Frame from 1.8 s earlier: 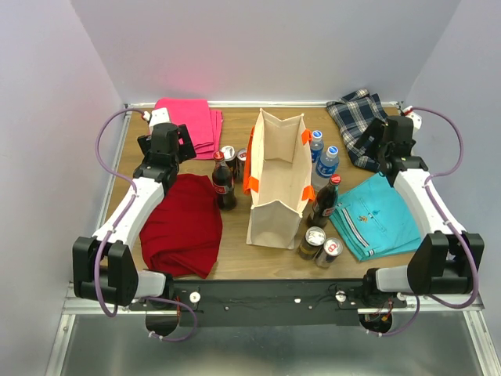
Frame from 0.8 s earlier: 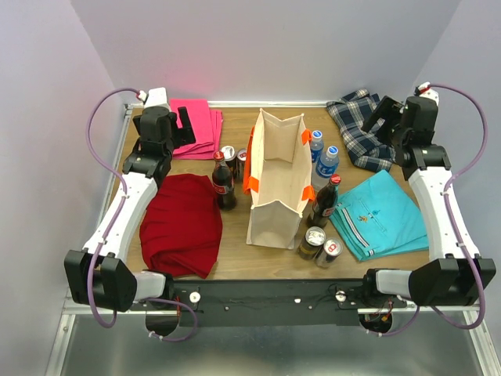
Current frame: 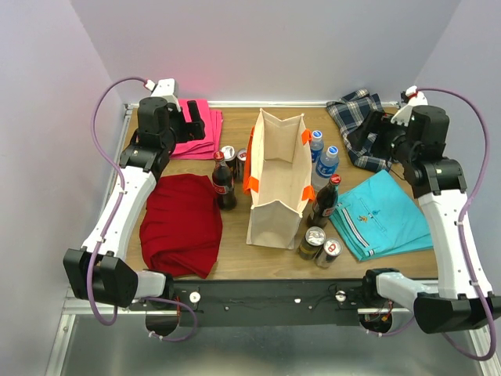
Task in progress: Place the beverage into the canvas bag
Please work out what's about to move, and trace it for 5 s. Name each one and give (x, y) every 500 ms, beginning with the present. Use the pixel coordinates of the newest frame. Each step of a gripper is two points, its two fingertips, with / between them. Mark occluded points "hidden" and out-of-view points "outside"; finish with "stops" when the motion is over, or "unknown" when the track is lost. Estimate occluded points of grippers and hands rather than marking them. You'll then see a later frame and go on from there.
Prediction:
robot's left gripper: (176, 125)/(203, 123) (181, 127)/(207, 125) (182, 129)/(209, 128) (184, 130)/(210, 128) (184, 132)/(210, 131) (185, 136)/(211, 134) (185, 136)/(210, 134) (185, 136)/(210, 134) (185, 136)/(211, 134) (186, 130)/(212, 131) (207, 109)/(231, 115)
robot's right gripper: (348, 135)/(376, 141) (344, 139)/(371, 140) (337, 143)/(362, 141) (330, 146)/(353, 143) (324, 172)/(347, 172) (324, 176)/(346, 175) (318, 179)/(335, 178) (324, 176)/(337, 176) (326, 175)/(338, 175) (329, 173)/(341, 172) (335, 167)/(347, 167)

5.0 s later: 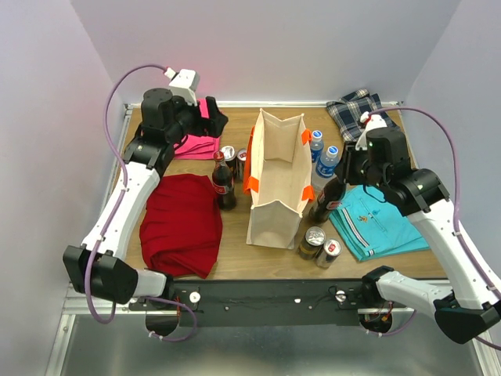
glass cola bottle: (330, 197) (338, 193) (342, 192) (344, 188) (350, 180) (358, 162) (358, 142) (350, 131) (342, 121) (326, 110) (312, 110)
robot's left gripper: (202, 112)/(227, 118) (231, 121)/(249, 127) (244, 129)/(259, 136) (254, 143)/(261, 146) (257, 146)/(257, 146) stops
robot's right gripper: (334, 168)/(345, 168) (344, 163)/(356, 163) (346, 160)/(359, 161) (351, 154)/(363, 156) (357, 147)/(369, 149) (366, 125)/(380, 127) (369, 96)/(384, 98) (379, 72)/(394, 75) (350, 66)/(365, 67) (337, 51)/(351, 51) (315, 50)/(328, 49)

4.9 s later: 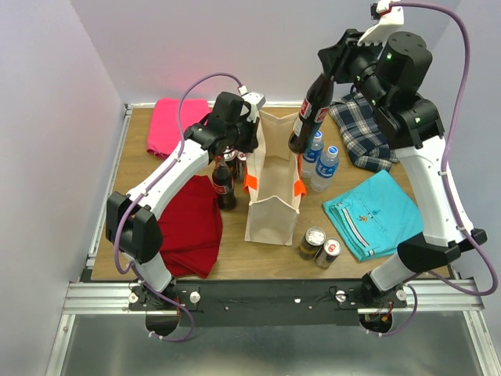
glass cola bottle: (313, 110) (306, 106) (297, 113) (293, 121) (292, 128) (288, 134) (287, 144) stops
robot's left gripper: (257, 144)/(257, 144) (258, 144)/(258, 144) (259, 144)/(259, 144) (259, 144)/(259, 144) (260, 143)/(260, 143) (259, 142)/(259, 142) (260, 142)/(260, 142) (259, 142)/(259, 142) (259, 142)/(259, 142) (259, 142)/(259, 142) (252, 135)/(262, 139)
robot's right gripper: (318, 50)/(330, 50) (312, 46)/(324, 44) (302, 49)/(313, 48) (288, 81)/(298, 80) (285, 90)/(296, 87) (280, 94)/(290, 91) (281, 110)/(291, 106) (285, 111)/(295, 109) (287, 109)/(302, 106) (289, 93)/(307, 90) (294, 89)/(315, 87)

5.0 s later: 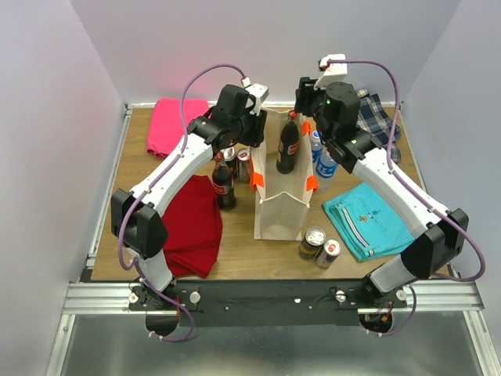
glass cola bottle: (223, 183) (223, 183) (223, 183) (223, 183) (223, 183) (223, 183) (223, 183) (223, 184) (220, 185) (217, 182) (214, 167)
robot's left gripper: (251, 134)/(263, 138) (244, 129)/(263, 136) (224, 126)/(246, 134) (208, 146)/(231, 155) (210, 160)/(232, 169) (216, 157)/(235, 164) (220, 157)/(228, 160) (220, 157)/(227, 159) (216, 159)/(224, 161) (213, 154)/(221, 156) (210, 141)/(218, 143)
robot's right gripper: (295, 91)/(316, 89) (303, 109)/(325, 108) (301, 130)/(322, 129) (297, 134)/(316, 134) (296, 136)/(316, 136) (296, 136)/(316, 136) (296, 136)/(316, 136) (296, 136)/(316, 136) (297, 140)/(316, 139) (298, 142)/(318, 142) (301, 143)/(320, 143)

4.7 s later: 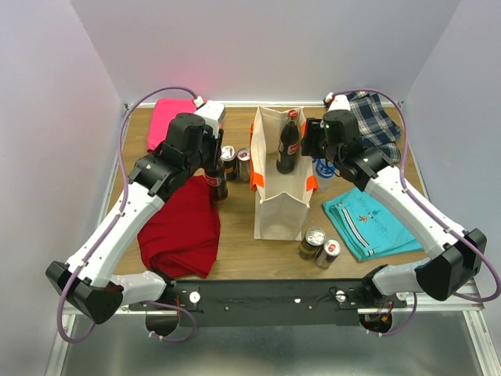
glass cola bottle: (214, 174) (214, 161) (215, 149) (217, 138) (225, 133) (235, 122) (248, 114) (260, 118) (270, 127) (263, 125) (260, 125)
robot's left gripper: (212, 148)/(220, 151) (208, 133)/(217, 136) (203, 120)/(212, 123) (203, 108)/(213, 111) (212, 103)/(221, 107) (219, 91)/(228, 95) (229, 82)/(238, 87) (247, 85)/(255, 90) (258, 92)/(265, 96) (254, 92)/(262, 95) (250, 93)/(258, 97)
robot's right gripper: (300, 142)/(320, 142) (304, 146)/(317, 146) (311, 149)/(314, 149) stops

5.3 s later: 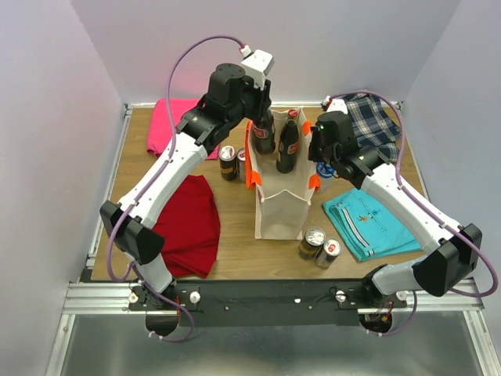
glass cola bottle: (263, 127) (269, 127) (270, 131) (269, 136) (268, 141) stops
robot's left gripper: (261, 96)/(269, 99) (270, 94)/(277, 98) (273, 100)/(280, 104) (272, 107)/(279, 110) (268, 114)/(275, 117) (266, 115)/(274, 118) (266, 115)/(273, 118) (262, 104)/(277, 110) (260, 99)/(277, 106) (244, 101)/(264, 108) (234, 131)/(253, 139)

